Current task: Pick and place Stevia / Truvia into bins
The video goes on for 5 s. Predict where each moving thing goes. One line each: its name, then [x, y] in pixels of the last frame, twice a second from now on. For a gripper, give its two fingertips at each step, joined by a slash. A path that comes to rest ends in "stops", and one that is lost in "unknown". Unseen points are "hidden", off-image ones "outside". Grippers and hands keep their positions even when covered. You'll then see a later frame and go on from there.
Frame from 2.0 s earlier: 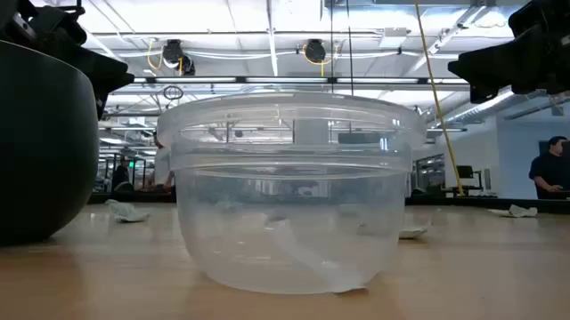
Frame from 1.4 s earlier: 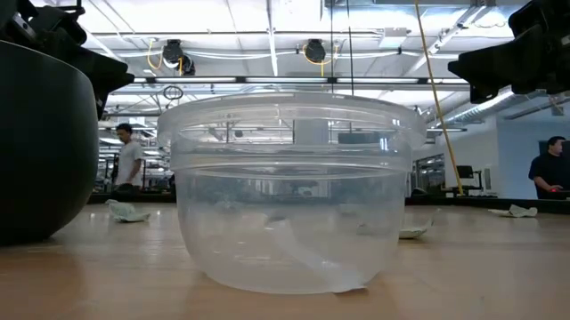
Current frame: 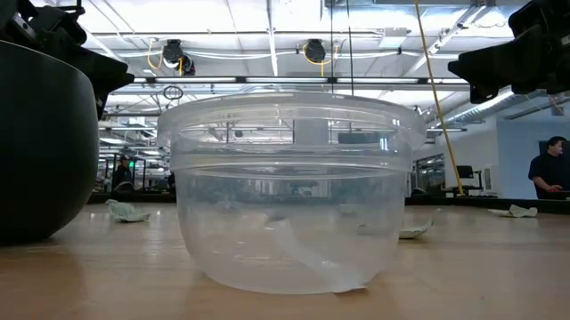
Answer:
robot's left gripper: [133, 78]/[126, 69] [133, 78]/[126, 69] [133, 78]/[126, 69] [135, 78]/[128, 72] [136, 57]/[130, 49] [139, 61]/[135, 52] [146, 54]/[143, 45] [163, 81]/[165, 76] [175, 94]/[178, 89] stops
robot's right gripper: [466, 71]/[458, 77] [466, 71]/[458, 77] [466, 71]/[458, 77] [466, 71]/[458, 76] [466, 68]/[458, 75] [466, 63]/[458, 70] [446, 82]/[445, 85] [480, 153]/[484, 153] [500, 166]/[509, 165] [519, 191]/[529, 189] [503, 188]/[512, 185]

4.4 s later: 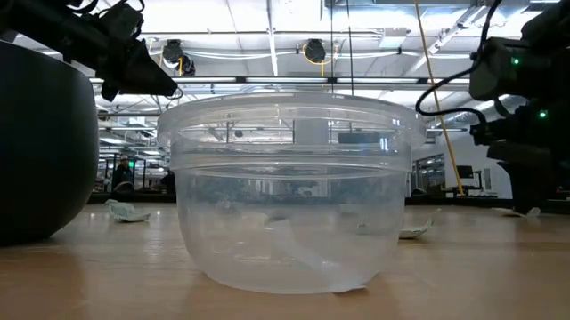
pale green sweetener packet: [517, 212] [511, 212] [506, 211] [503, 197] [504, 129] [506, 61] hidden hidden hidden hidden hidden
robot's left gripper: [176, 92]/[179, 87] [176, 92]/[179, 87] [175, 93]/[178, 88] [175, 93]/[178, 88] [175, 93]/[178, 88] [174, 96]/[177, 92] [173, 97]/[176, 92] [177, 86]/[181, 82] [184, 58]/[189, 53] [188, 59]/[192, 53] [209, 102]/[213, 96]
robot's right gripper: [523, 191]/[533, 189] [509, 190]/[519, 187] [498, 186]/[505, 185] [503, 190]/[505, 190] [481, 182]/[482, 182] [499, 57]/[499, 57] outside outside outside outside [501, 30]/[491, 36]

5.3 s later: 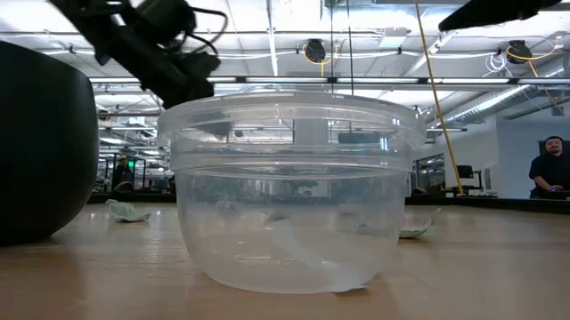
pale green sweetener packet: [228, 207] [228, 207] [228, 207] [228, 207] [228, 207] [235, 189] [238, 112] [264, 103] [279, 176] [263, 245] [263, 245]
robot's left gripper: [228, 134]/[233, 130] [236, 161]/[240, 161] [227, 197]/[232, 198] [232, 197]/[237, 199] [228, 213]/[232, 214] [237, 205]/[237, 205] [271, 114]/[271, 114] [261, 22]/[261, 22] [307, 96]/[305, 89] [289, 105]/[287, 93] [206, 85]/[206, 84]
robot's right gripper: [447, 25]/[446, 25] [438, 20]/[440, 22] [418, 50]/[418, 53] [417, 58]/[418, 60] stops

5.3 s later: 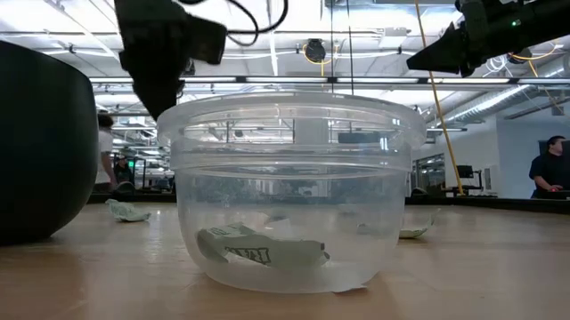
pale green sweetener packet: [126, 212] [127, 211] [127, 211] [128, 211] [167, 173] [232, 134] [280, 121] [293, 140] [299, 187] [305, 232] [305, 232]
robot's left gripper: [175, 139]/[175, 134] [132, 197]/[134, 193] [117, 210]/[120, 209] [120, 209]/[120, 209] [158, 192]/[158, 192] [243, 94]/[243, 94] [280, 88]/[280, 88] [255, 58]/[254, 56] [259, 58]/[259, 57] [284, 130]/[283, 125] [231, 112]/[229, 109]

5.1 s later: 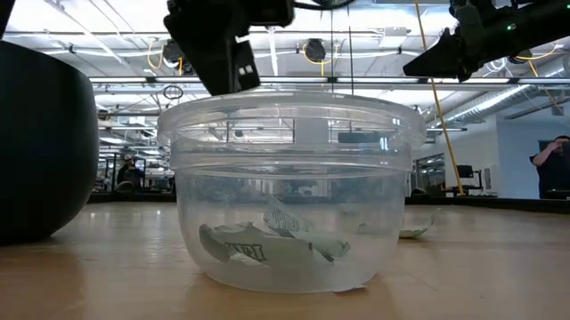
pale green sweetener packet: [354, 210] [354, 210] [354, 210] [354, 210] [355, 210] [361, 203] [402, 146] [527, 28] hidden hidden hidden
robot's left gripper: [226, 107]/[224, 104] [236, 79]/[235, 79] [235, 92]/[235, 92] [235, 93]/[235, 93] [236, 92]/[236, 91] [236, 92]/[236, 91] [236, 92]/[236, 91] [236, 92]/[236, 91] [251, 85]/[251, 84] stops
robot's right gripper: [413, 64]/[414, 66] [410, 75]/[409, 77] [384, 117]/[377, 119] [380, 186]/[375, 182] [381, 197]/[375, 192] [377, 196]/[377, 196] [382, 127]/[382, 127] outside outside outside outside

